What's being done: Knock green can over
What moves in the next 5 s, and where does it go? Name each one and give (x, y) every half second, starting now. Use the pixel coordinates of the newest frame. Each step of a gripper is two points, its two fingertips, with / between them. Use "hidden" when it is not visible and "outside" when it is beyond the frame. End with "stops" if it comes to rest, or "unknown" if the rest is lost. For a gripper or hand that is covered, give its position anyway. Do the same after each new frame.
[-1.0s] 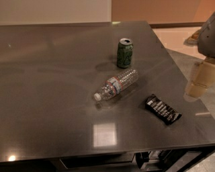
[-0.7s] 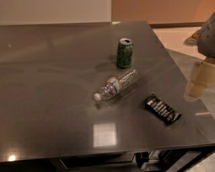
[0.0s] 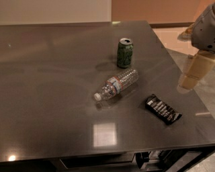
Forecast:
green soda can: (125, 53) (125, 53) (125, 53) (125, 53) (125, 53) (125, 53) (125, 53) (125, 53) (125, 53) (123, 52) (121, 48)
robot gripper: (182, 90)/(179, 38) (170, 80)/(170, 34) (158, 71)/(161, 30) (147, 65)/(153, 29) (139, 61)/(145, 32) (131, 60)/(137, 36) (125, 59)/(130, 39) (122, 57)/(126, 42) (119, 55)/(122, 45) (118, 54)/(121, 45) (116, 52)/(118, 43)

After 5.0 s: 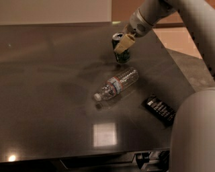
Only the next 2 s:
green soda can: (121, 48) (117, 51) (113, 53) (111, 56) (110, 60)
robot gripper: (116, 52)/(118, 43) (114, 56)/(114, 46) (112, 60)/(110, 50) (111, 64)/(106, 53) (111, 68)/(104, 56)

